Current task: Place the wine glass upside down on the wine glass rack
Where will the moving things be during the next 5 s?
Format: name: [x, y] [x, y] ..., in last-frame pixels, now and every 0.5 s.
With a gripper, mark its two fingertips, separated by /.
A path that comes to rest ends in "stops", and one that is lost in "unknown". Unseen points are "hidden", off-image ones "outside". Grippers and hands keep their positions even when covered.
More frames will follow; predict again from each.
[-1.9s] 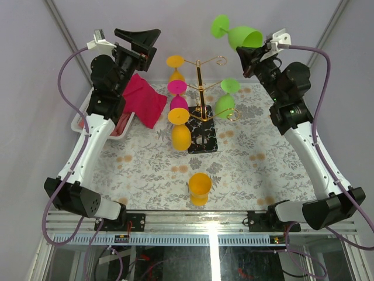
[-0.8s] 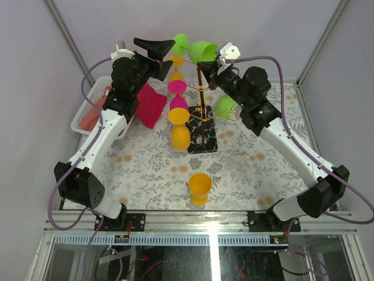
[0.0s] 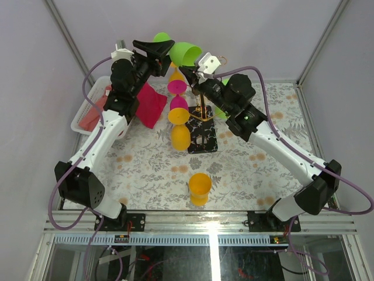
green plastic wine glass: [181, 52] [179, 54] [178, 57] [175, 56] [185, 74] [200, 112] [211, 132] [220, 138] [221, 139] [224, 134] [227, 127]
robot's left gripper: [172, 53]/[171, 40] [170, 52]/[170, 44] [168, 47]/[168, 45] [164, 41]/[165, 39] [171, 46]/[172, 47] [210, 104]/[211, 106] [216, 125]/[217, 127] [226, 129]/[228, 131] [224, 128]/[226, 130] [225, 125]/[226, 126] [228, 118]/[230, 119]
robot's right gripper: [180, 66]/[180, 66] [177, 73]/[177, 73] [177, 78]/[178, 77] [183, 83]/[191, 76] [227, 61]/[238, 56] [247, 58]/[260, 56] [249, 60]/[261, 58] [250, 64]/[262, 61] [250, 66]/[262, 63] [253, 67]/[266, 63] [257, 68]/[270, 64]

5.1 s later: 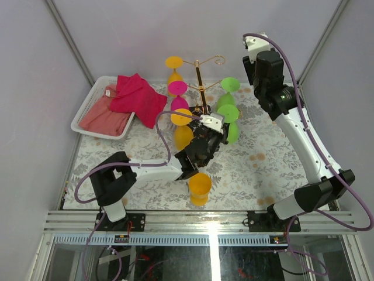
green plastic wine glass: [228, 125] [229, 125] [231, 124] [236, 126] [234, 128] [229, 128] stops
robot's left gripper: [227, 118]/[229, 119] [226, 116]/[228, 116] [230, 116]/[231, 116] [236, 116]/[238, 117] [233, 119]/[235, 120] [222, 118]/[233, 124] [218, 122]/[231, 129] [211, 133]/[222, 142] [194, 152]/[205, 160] [190, 170]/[200, 178] [191, 175]/[199, 183]
robot's right gripper: [257, 69]/[270, 65] [257, 71]/[270, 67] [257, 71]/[271, 67] [258, 71]/[272, 67] [259, 71]/[273, 67] [257, 71]/[274, 66] [255, 69]/[272, 65] [253, 76]/[271, 71] [253, 81]/[271, 76] stops

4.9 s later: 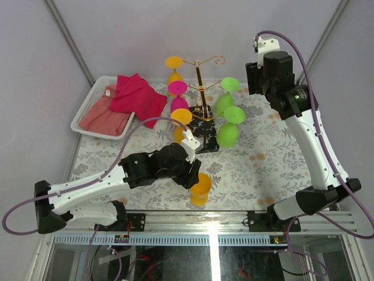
orange plastic wine glass: [200, 188] [200, 188] [202, 187] [204, 150] [207, 97] [203, 73] [201, 69] [198, 65] [195, 61] [193, 60] [194, 57]
robot's left gripper: [191, 175]/[199, 182] [192, 179]/[196, 183] [194, 178]/[195, 178] [192, 142]/[192, 143] [190, 93]/[191, 93] [161, 59]/[162, 59] [175, 62]/[176, 62] [175, 66]/[176, 67] [173, 65]/[173, 65] [172, 65]/[172, 65] [171, 65]/[176, 68]
robot's right gripper: [254, 82]/[272, 78] [254, 84]/[272, 79] [254, 84]/[272, 80] [254, 80]/[273, 76] [246, 76]/[263, 73] [242, 66]/[259, 64] [213, 61]/[223, 61] [215, 54]/[219, 55] [208, 52]/[211, 54] [200, 46]/[202, 47] [201, 42]/[201, 42]

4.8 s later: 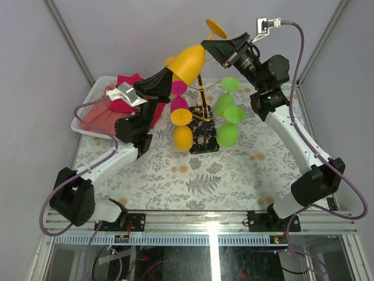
orange plastic wine glass: [192, 59] [198, 53] [224, 50] [246, 58] [243, 69] [234, 74] [222, 77] [214, 78] [212, 75] [211, 74] [215, 74]
robot's left gripper: [172, 65]/[172, 65] [166, 71]/[181, 79] [162, 68]/[185, 80] [159, 65]/[183, 75] [155, 64]/[179, 71] [153, 66]/[178, 69] [149, 64]/[174, 66] [145, 63]/[170, 65] [144, 64]/[168, 65] stops
robot's right gripper: [202, 42]/[202, 42] [201, 42]/[201, 42] [240, 22]/[240, 22] [251, 43]/[251, 43] [246, 59]/[246, 59] [236, 64]/[236, 64] [224, 73]/[224, 73] [215, 68]/[215, 68] [211, 69]/[211, 69] [211, 65]/[211, 65] [216, 63]/[216, 63]

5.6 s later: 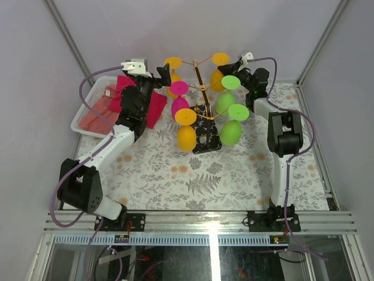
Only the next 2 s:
robot's left gripper: [143, 62]/[166, 63] [141, 66]/[165, 66] [138, 67]/[160, 64] [135, 71]/[157, 67] [127, 73]/[149, 66]
robot's right gripper: [218, 67]/[218, 67] [215, 79]/[224, 70] [228, 82]/[243, 73] [255, 81]/[275, 79] [272, 79]/[295, 79]

